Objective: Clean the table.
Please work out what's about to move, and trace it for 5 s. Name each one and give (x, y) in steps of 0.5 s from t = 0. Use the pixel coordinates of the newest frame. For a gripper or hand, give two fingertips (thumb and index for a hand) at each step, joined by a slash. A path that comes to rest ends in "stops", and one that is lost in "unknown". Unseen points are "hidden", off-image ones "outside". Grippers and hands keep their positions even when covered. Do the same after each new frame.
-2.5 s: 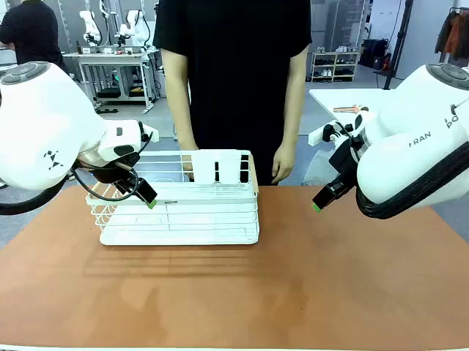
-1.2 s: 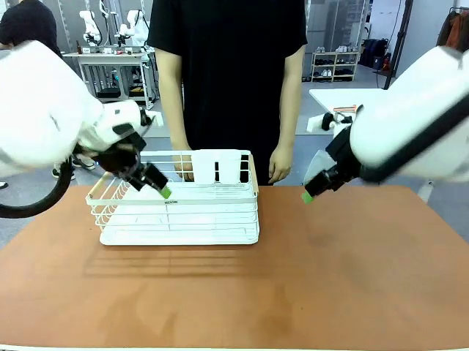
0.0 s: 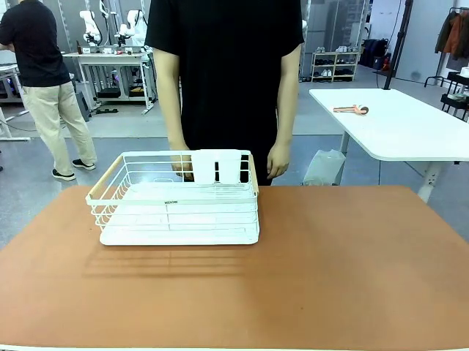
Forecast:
pink-handled lint roller: (352, 110) (352, 110) (352, 110) (352, 110) (352, 110) (352, 110) (364, 83) (300, 116) (241, 106) (196, 102) (170, 107)
hand on the left: (191, 172)/(188, 179) (192, 173)/(188, 180) (194, 176)/(190, 183) (199, 178)/(194, 185) (230, 168)/(225, 177) (286, 155)/(279, 162) (276, 157)/(267, 166) (270, 141)/(272, 148) (229, 112)/(231, 123) (194, 97)/(196, 109) (167, 103)/(168, 114)
hand on the right: (268, 173)/(267, 178) (271, 168)/(270, 174) (281, 158)/(281, 164) (288, 139)/(289, 146) (305, 122)/(311, 126) (333, 105)/(342, 108) (353, 90)/(351, 97) (304, 108)/(310, 117) (240, 90)/(241, 102) (218, 99)/(216, 112) (260, 149)/(257, 157)

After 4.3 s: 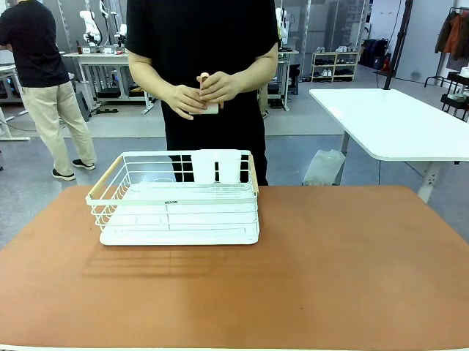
pink-handled lint roller: (206, 100) (180, 105) (153, 111) (136, 118) (132, 121) (123, 120) (117, 124) (116, 125) stops
hand on the left: (204, 95)/(207, 108) (177, 101)/(179, 112) (149, 105)/(152, 117) (132, 109)/(135, 122) (128, 112)/(131, 125) (120, 111)/(123, 125) (114, 115)/(118, 129) (113, 116)/(118, 130) stops
hand on the right: (201, 79)/(200, 94) (243, 129)/(240, 139) (283, 162)/(281, 169) (302, 168)/(300, 176) (290, 172)/(289, 179) (279, 174)/(279, 180) (276, 173)/(276, 180) (276, 175)/(276, 182) stops
robot's left gripper: outside outside outside outside outside (13, 81)/outside (58, 95)/(39, 136) (86, 102)/(68, 139) (93, 105)/(79, 141) (97, 112)/(91, 132) (95, 121)/(95, 122)

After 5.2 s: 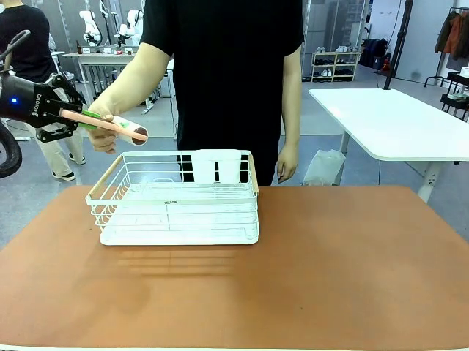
pink-handled lint roller: (114, 127) (114, 127) (114, 127) (114, 127) (114, 127) (114, 127) (114, 127) (114, 127) (114, 129) (115, 133) (116, 137)
white wire dish rack: (177, 199) (177, 199) (177, 199) (177, 199) (181, 194) (200, 170) (225, 143) (236, 137) (234, 133) (224, 132) (218, 131)
hand on the left: (111, 118)/(115, 133) (107, 113)/(114, 133) (116, 139)/(114, 158) (126, 165)/(115, 182) (133, 166)/(122, 181) (157, 154)/(144, 167) (177, 136)/(167, 148) (188, 128)/(177, 140) (186, 125)/(176, 137) (177, 126)/(168, 137) (171, 127)/(164, 139)
hand on the right: (279, 175)/(278, 183) (278, 176)/(278, 184) (267, 173)/(270, 187) (256, 170)/(261, 190) (249, 174)/(262, 192) (265, 156)/(277, 174) (282, 139)/(293, 155) (288, 139)/(299, 149) (284, 136)/(295, 145) (274, 131)/(285, 141) (268, 128)/(278, 139)

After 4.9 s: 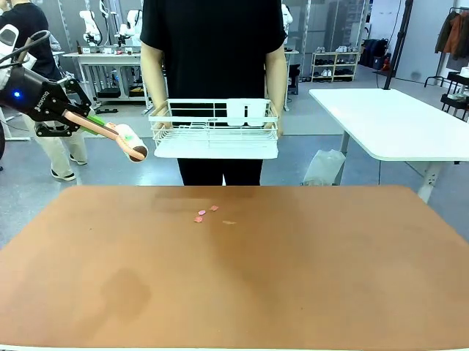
pink-handled lint roller: (116, 137) (119, 138) (136, 166) (149, 184) (153, 186) (170, 193) (174, 198) (179, 197) (195, 198) (216, 199) (229, 196)
white wire dish rack: (215, 131) (228, 134) (232, 135) (231, 136) (230, 135) (229, 135) (229, 135) (231, 136) stops
hand on the left: (169, 126)/(162, 137) (180, 132)/(172, 143) (185, 133)/(177, 144) stops
hand on the right: (266, 127)/(276, 137) (277, 132)/(285, 143) stops
robot's left gripper: (101, 121)/(97, 128) (105, 124)/(100, 130) (132, 148)/(125, 149) (148, 169)/(141, 170) (149, 170)/(143, 171) (169, 178)/(162, 179) (172, 184)/(166, 185) (177, 184)/(171, 185) (193, 185)/(187, 185) (215, 186)/(208, 187) (231, 185)/(225, 186)

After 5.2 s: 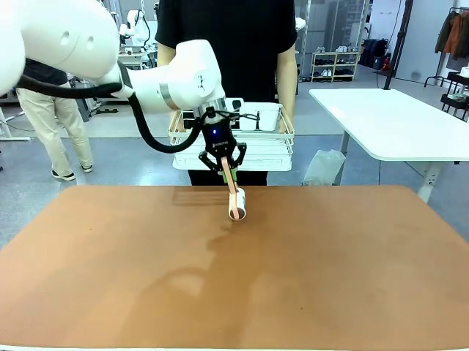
pink-handled lint roller: (234, 195) (164, 187) (94, 180) (36, 176) (26, 182) stops
white wire dish rack: (232, 138) (231, 138) (230, 139) (229, 139) (229, 140) (226, 140) (216, 145) (226, 178) (228, 198) (229, 202) (229, 202)
red paper scrap: hidden hidden hidden (50, 198) (41, 205) stops
pink paper scrap: hidden hidden hidden (52, 191) (42, 197) stops
red paper scrap: hidden hidden hidden (55, 185) (45, 191) stops
hand on the left: (185, 132)/(177, 145) (183, 132)/(176, 145) (182, 132)/(175, 145) (181, 132)/(174, 145) (181, 133)/(174, 146) (177, 135)/(169, 148) (163, 137)/(155, 151) (164, 165)/(154, 179) (154, 177)/(143, 188) (179, 172)/(173, 180) (203, 169)/(200, 176)
hand on the right: (280, 132)/(288, 145) (279, 133)/(287, 145) (279, 133)/(287, 145) (278, 133)/(287, 146) (278, 134)/(287, 146) (276, 135)/(285, 147) (269, 133)/(278, 147) (288, 162)/(300, 179) (304, 177)/(314, 197) (302, 172)/(308, 185) (297, 167)/(298, 175)
robot's left gripper: (234, 178)/(227, 179) (219, 148)/(211, 149) (147, 145)/(139, 144) (29, 156)/(17, 156) (24, 161)/(12, 161) stops

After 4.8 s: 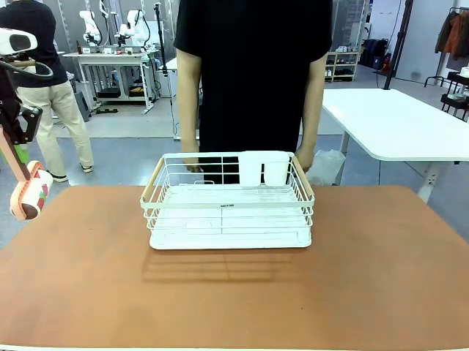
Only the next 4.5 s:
pink-handled lint roller: (26, 181) (26, 181) (43, 179) (67, 176) (83, 183) (95, 195) (99, 202) (101, 206) (101, 209) (102, 212)
hand on the left: (199, 167)/(196, 173) (208, 173)/(204, 181) (186, 171)/(182, 181) (173, 173)/(168, 182) (178, 174)/(174, 183) (189, 174)/(186, 183) stops
hand on the right: (298, 166)/(300, 173) (295, 170)/(295, 178) (282, 169)/(281, 178) (262, 167)/(261, 176) (261, 167)/(259, 176) (271, 169)/(269, 177) stops
robot's left gripper: (23, 160)/(12, 160) (23, 160)/(12, 160) (38, 160)/(27, 162) (64, 160)/(57, 165) (76, 170)/(71, 175) (88, 180)/(85, 186) (89, 187)/(86, 193) (94, 198)/(92, 204) (96, 193)/(90, 208) (89, 184)/(77, 211)

